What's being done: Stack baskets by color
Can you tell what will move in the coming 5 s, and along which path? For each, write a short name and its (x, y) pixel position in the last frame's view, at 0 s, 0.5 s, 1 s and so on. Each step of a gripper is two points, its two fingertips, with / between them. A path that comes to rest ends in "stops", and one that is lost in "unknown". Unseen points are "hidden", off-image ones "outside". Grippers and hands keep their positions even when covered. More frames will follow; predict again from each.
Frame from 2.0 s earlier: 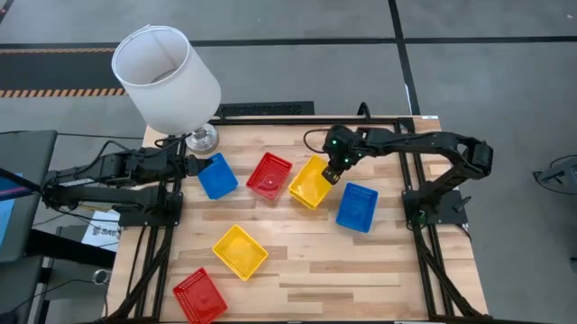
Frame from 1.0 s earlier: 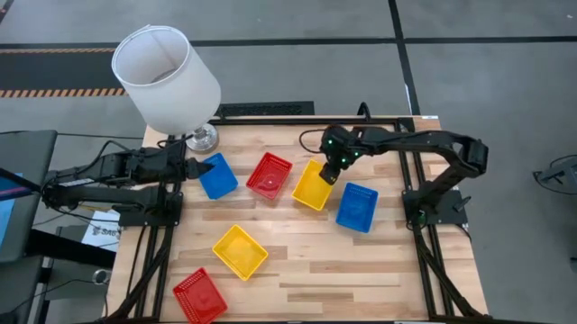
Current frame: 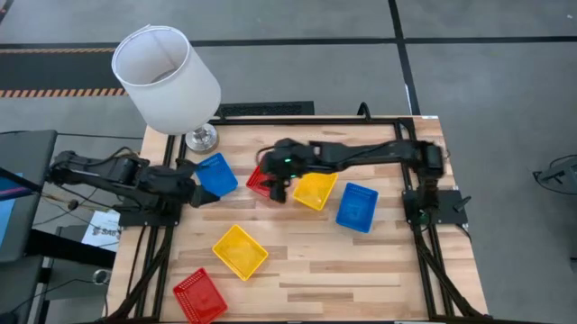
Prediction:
robot's left gripper: (213, 195)/(219, 198) (214, 179)/(213, 181) (211, 170)/(209, 173) (211, 166)/(209, 170) (210, 163)/(209, 166) (210, 161)/(209, 164) (209, 159)/(208, 161) (208, 156)/(208, 158) (206, 168)/(210, 171) (204, 180)/(213, 184) (209, 184)/(220, 188)
robot's right gripper: (258, 183)/(260, 172) (229, 191)/(231, 179) (229, 191)/(231, 181) (226, 191)/(229, 180) (224, 183)/(227, 173) (224, 183)/(227, 173) (224, 183)/(226, 173) (228, 195)/(229, 184) (232, 196)/(233, 185) (266, 175)/(266, 164) (312, 149)/(314, 138)

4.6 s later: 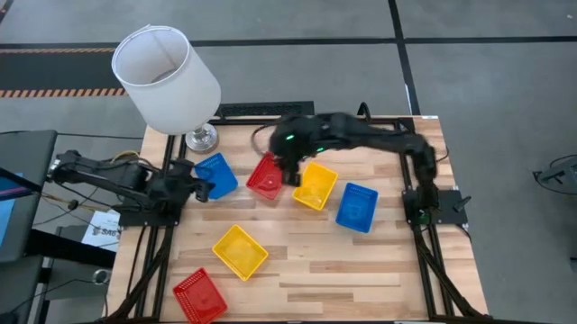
blue plastic basket: (215, 176) (215, 176) (221, 187) (234, 205) (242, 205) (242, 205) (242, 205) (241, 203) (239, 200) (237, 197) (273, 148)
red plastic basket: (269, 176) (269, 176) (269, 176) (269, 176) (269, 176) (269, 176) (269, 176) (274, 172) (282, 167) (290, 161) hidden
robot's left gripper: (206, 181)/(215, 185) (211, 185)/(223, 189) (223, 196)/(235, 200) (251, 218)/(260, 221) (273, 214)/(277, 215) (239, 181)/(233, 181) (207, 167)/(197, 167) stops
robot's right gripper: (274, 166)/(275, 155) (317, 150)/(319, 138) (326, 163)/(327, 152) (325, 168)/(327, 157) (325, 171)/(326, 160) (278, 189)/(280, 178) (259, 217)/(257, 207) (257, 226)/(253, 217) (262, 224)/(259, 218) (254, 220)/(254, 220) (273, 175)/(273, 175)

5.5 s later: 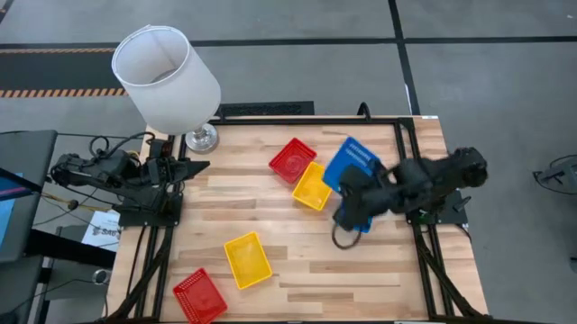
blue plastic basket: (352, 167) (375, 190) (370, 195) (367, 196) (364, 197) (366, 196) (363, 198) (358, 200) stops
robot's right gripper: (339, 187)/(339, 187) (362, 209)/(362, 208) (358, 214)/(358, 214) (359, 218)/(359, 218) (358, 219)/(358, 218) (361, 218)/(361, 218) (360, 221)/(360, 221) stops

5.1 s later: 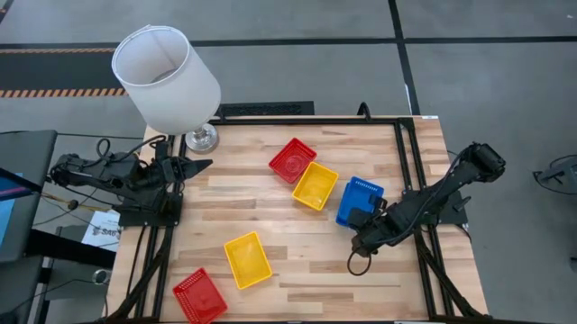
robot's left gripper: (213, 161)/(210, 162) (213, 161)/(210, 162) (213, 161)/(210, 162) (213, 162)/(211, 162) (213, 162)/(211, 162) (213, 162)/(211, 163) (213, 162)/(212, 163) (213, 163)/(212, 164) (213, 163)/(212, 164) (216, 181)/(214, 183) (215, 180)/(212, 183)
robot's right gripper: (357, 224)/(357, 223) (356, 224)/(357, 223) (357, 224)/(357, 223) (357, 225)/(358, 223) (358, 225)/(359, 222) (360, 224)/(361, 221) (360, 225)/(363, 218) (356, 228)/(360, 219) (311, 191)/(315, 184) (274, 205)/(276, 197) (247, 237)/(246, 225)

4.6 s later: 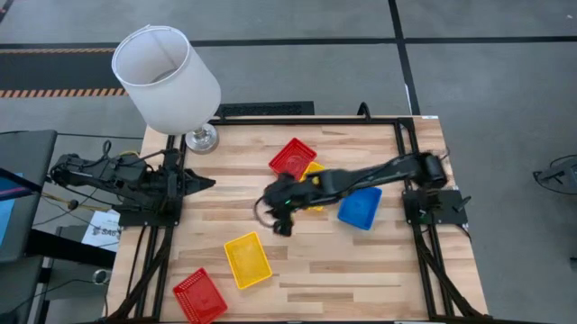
yellow plastic basket: (248, 260) (248, 260) (248, 260) (259, 255) (253, 251) (269, 221) (310, 170) (317, 173) (317, 183) (317, 190) (318, 192)
robot's left gripper: (215, 182)/(214, 184) (215, 181)/(212, 183) (215, 181)/(212, 183) (215, 181)/(212, 183) (215, 181)/(212, 183) (215, 181)/(212, 183) (215, 178)/(213, 181) (215, 175)/(213, 177) (215, 172)/(213, 174) (215, 172)/(213, 174) (209, 217)/(214, 221)
robot's right gripper: (266, 211)/(268, 203) (246, 242)/(244, 228) (250, 244)/(247, 230) (254, 245)/(251, 232) (255, 238)/(255, 237) (271, 206)/(271, 206) (332, 148)/(332, 147) (337, 162)/(337, 162) (326, 174)/(326, 174) (330, 180)/(332, 177) (324, 164)/(330, 155)

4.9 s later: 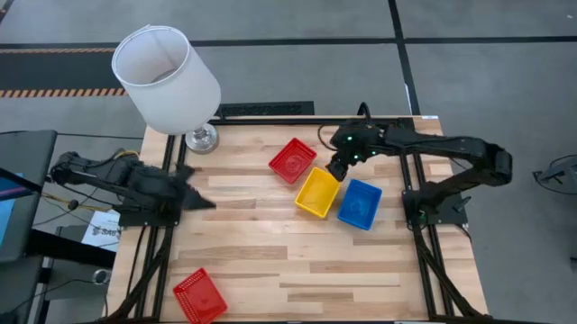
red plastic basket: (200, 297) (200, 297) (200, 297) (226, 275) (270, 238) (280, 232) (280, 232) (282, 233) (285, 236) (282, 174) (296, 115)
robot's left gripper: (213, 203)/(216, 205) (198, 263)/(203, 271) (185, 271)/(191, 282) (207, 256)/(211, 262) (258, 217)/(261, 219) (272, 189)/(275, 191) (231, 153)/(227, 157) (216, 146)/(211, 150) (217, 147)/(212, 150) (212, 144)/(206, 148) (213, 138)/(209, 142)
robot's right gripper: (325, 168)/(331, 160) (331, 165)/(336, 155) (332, 165)/(337, 155) (333, 165)/(337, 156) (332, 165)/(337, 155) (313, 186)/(316, 176) (272, 211)/(269, 199) (274, 220)/(270, 210) (278, 217)/(278, 217) (282, 159)/(282, 159) (308, 106)/(308, 106)

